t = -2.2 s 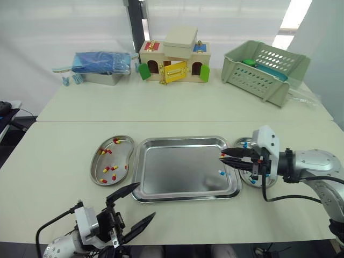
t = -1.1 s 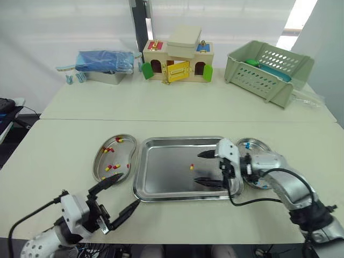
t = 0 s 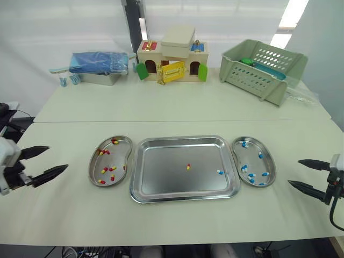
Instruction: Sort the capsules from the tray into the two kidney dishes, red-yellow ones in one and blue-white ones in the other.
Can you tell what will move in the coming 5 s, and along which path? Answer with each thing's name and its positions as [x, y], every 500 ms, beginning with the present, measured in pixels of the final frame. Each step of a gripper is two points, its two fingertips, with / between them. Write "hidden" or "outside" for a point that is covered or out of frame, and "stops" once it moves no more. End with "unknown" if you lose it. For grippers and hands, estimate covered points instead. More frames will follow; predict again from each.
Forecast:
red-yellow capsule: [189, 167] [189, 167] [189, 167] [189, 167] [189, 167] [189, 167] [189, 167] [188, 162] [177, 157] [125, 144] [114, 148]
left gripper: [50, 147]/[68, 165] [157, 141]/[162, 166] [174, 148]/[176, 171] [191, 155]/[190, 177] [192, 155]/[189, 177] [192, 155]/[189, 177] [193, 157]/[192, 174] [191, 157]/[190, 167] [179, 154]/[179, 159] [124, 142]/[128, 146] [114, 145]/[119, 149]
right gripper: [298, 161]/[288, 181] [260, 185]/[252, 213] [253, 186]/[242, 213] [247, 188]/[233, 213] [246, 189]/[232, 215] [247, 189]/[232, 214] [244, 188]/[230, 213] [243, 189]/[229, 214] [241, 188]/[228, 215] [235, 181]/[227, 211] [234, 182]/[227, 213]

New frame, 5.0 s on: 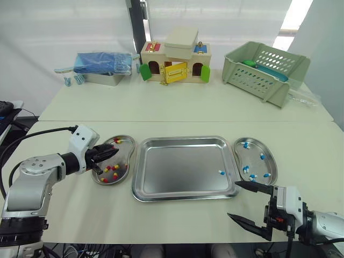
blue-white capsule: [221, 173] [221, 173] [221, 173] [220, 172] [219, 172] [221, 172] [222, 173] [221, 173] [219, 172] [251, 168] [259, 170]
left gripper: [114, 145]/[119, 149] [106, 138]/[123, 151] [26, 152]/[53, 162] [21, 166]/[48, 176] [99, 180]/[118, 200] [127, 196]/[143, 226] [144, 205]/[159, 240] [144, 204]/[159, 238] [145, 203]/[159, 238] [157, 201]/[167, 240] [159, 200]/[169, 240]
right gripper: [234, 182]/[227, 213] [244, 180]/[236, 208] [300, 157]/[287, 174] [307, 154]/[293, 167] [278, 150]/[273, 170] [244, 158]/[239, 175] [224, 164]/[219, 178] [222, 169]/[220, 178] [221, 170]/[219, 174] [252, 166]/[250, 169] [261, 162]/[256, 171]

